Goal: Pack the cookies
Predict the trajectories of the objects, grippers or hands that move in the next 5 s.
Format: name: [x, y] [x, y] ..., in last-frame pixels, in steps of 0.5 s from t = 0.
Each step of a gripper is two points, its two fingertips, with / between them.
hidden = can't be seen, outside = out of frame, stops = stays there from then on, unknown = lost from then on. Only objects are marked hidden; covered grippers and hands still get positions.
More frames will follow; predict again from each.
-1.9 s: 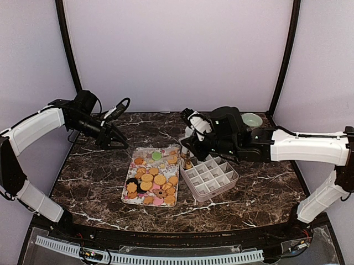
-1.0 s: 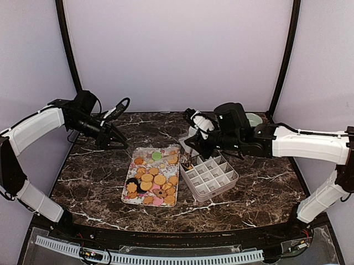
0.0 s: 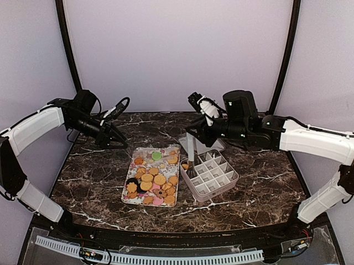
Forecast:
white-handled tongs: [191, 155] [178, 155] [176, 155] [176, 155] [176, 155] [179, 154] [185, 150] [190, 144] [187, 122] [163, 124] [162, 121]
robot's left gripper: [125, 140]/[127, 146] [126, 139]/[127, 146] [126, 140]/[127, 146] [126, 140]/[127, 147] [125, 140]/[126, 146] [124, 140]/[125, 147] [124, 141]/[125, 148] [124, 141]/[125, 148] [131, 139]/[128, 145] [140, 145]/[134, 150] [140, 151]/[138, 152]
robot's right gripper: [186, 129]/[191, 124] [189, 125]/[195, 120] [183, 140]/[188, 135] [174, 146]/[177, 140] [171, 147]/[171, 146] [177, 143]/[178, 143] [186, 138]/[186, 137] [193, 132]/[193, 132] [191, 111]/[191, 110] [168, 111]/[169, 111] [168, 108]/[168, 107]

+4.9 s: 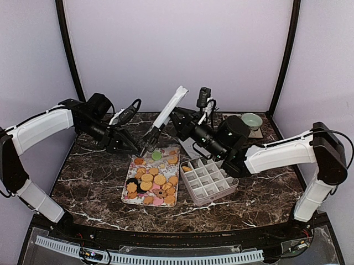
white-handled tongs: [162, 121] [163, 120] [164, 121] [164, 124] [166, 127] [164, 130] [166, 139] [167, 148] [165, 156] [164, 162] [164, 163]
robot's left gripper: [140, 150]/[137, 152] [140, 151]/[139, 152] [139, 152]/[139, 152] [139, 153]/[139, 153] [139, 154]/[139, 154] [139, 154]/[138, 156] [133, 145]/[134, 153] [122, 146]/[128, 154] [118, 147]/[125, 154] stops
robot's right gripper: [168, 108]/[168, 108] [170, 111]/[176, 109] [171, 120]/[171, 117] [167, 116]/[168, 115] [168, 118]/[167, 118] [168, 121]/[168, 121] [172, 125]/[174, 124] [166, 142]/[171, 138] [161, 154]/[167, 148] [159, 162]/[166, 155] [159, 162]/[165, 155]

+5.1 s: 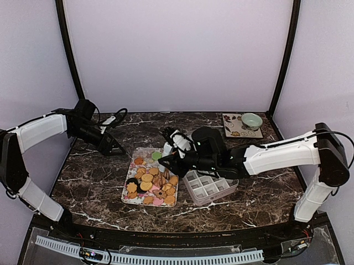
white-handled tongs: [164, 163] [185, 139] [203, 145] [204, 147] [205, 143] [203, 139] [202, 140] [199, 138] [198, 138] [196, 137] [200, 138]
round golden cookie: [159, 179] [174, 157] [195, 163] stops
robot's right gripper: [160, 161]/[165, 155] [182, 134]/[189, 129] [200, 141]/[206, 136] [199, 142]/[207, 136] [201, 134]/[207, 131] [201, 131]/[206, 129] [200, 135]/[204, 132] [195, 132]/[199, 129] [194, 132]/[198, 129] [192, 130]/[196, 127] [196, 132]/[200, 129]

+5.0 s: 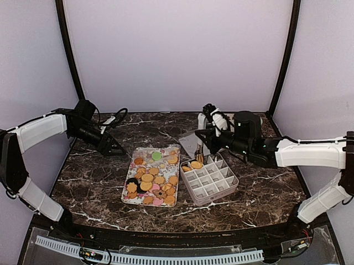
white-handled tongs: [201, 139] [199, 142] [198, 138] [197, 123] [172, 147] [168, 157] [166, 165] [167, 166] [167, 167] [174, 158] [198, 138]
swirled golden cookie: [166, 187] [166, 187] [166, 187] [166, 187] [166, 187] [166, 187] [166, 187] [166, 187] [166, 187] [171, 178] [191, 160]
robot's right gripper: [196, 132]/[200, 129] [194, 136]/[197, 132] [194, 131]/[197, 128] [193, 115]/[197, 112] [166, 144]/[170, 140] [160, 153]/[166, 147] [160, 160]/[167, 154] [160, 162]/[166, 156] [161, 163]/[166, 158] [165, 154]/[171, 149] [202, 128]/[208, 124]

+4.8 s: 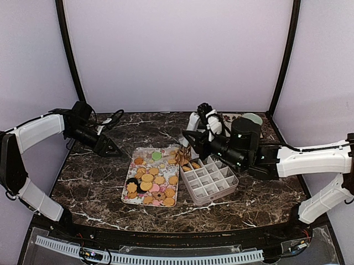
white-handled tongs: [188, 138] [215, 137] [203, 132] [169, 161] [164, 166] [162, 170] [163, 173] [163, 173] [163, 173] [170, 164] [200, 140]
swirled golden cookie: [182, 159] [205, 162] [205, 162] hidden hidden hidden hidden hidden hidden hidden [205, 162]
ridged golden cookie: [169, 193] [169, 193] [169, 193] [169, 193] [169, 193] [169, 193] [169, 193] [169, 193] [167, 193] [173, 184] [199, 160]
robot's right gripper: [184, 132]/[191, 128] [211, 130]/[216, 127] [201, 125]/[205, 122] [159, 164]/[163, 159] [152, 165]/[158, 159] [157, 166]/[163, 159] [157, 168]/[164, 161] [156, 169]/[165, 161] [156, 170]/[163, 164] [162, 165]/[169, 159] [193, 127]/[200, 123]

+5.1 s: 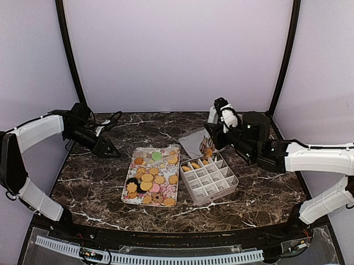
white-handled tongs: [210, 131] [218, 136] [215, 136] [203, 138] [175, 152] [165, 157] [165, 158] [166, 159] [171, 163] [173, 158] [189, 142]
ridged golden cookie: [208, 152] [217, 156] [215, 159] [215, 159] hidden hidden hidden hidden hidden hidden [215, 159]
small round golden cookie: [173, 180] [173, 180] [173, 180] [173, 180] [173, 180] [173, 180] [173, 179] [173, 179] [172, 179] [174, 176] [184, 160]
robot's right gripper: [205, 125]/[212, 121] [214, 128]/[221, 124] [212, 130]/[222, 125] [197, 124]/[204, 119] [165, 149]/[172, 143] [158, 154]/[164, 148] [159, 153]/[166, 147] [160, 154]/[166, 148] [165, 160]/[172, 153] [167, 156]/[173, 150] [183, 135]/[190, 130]

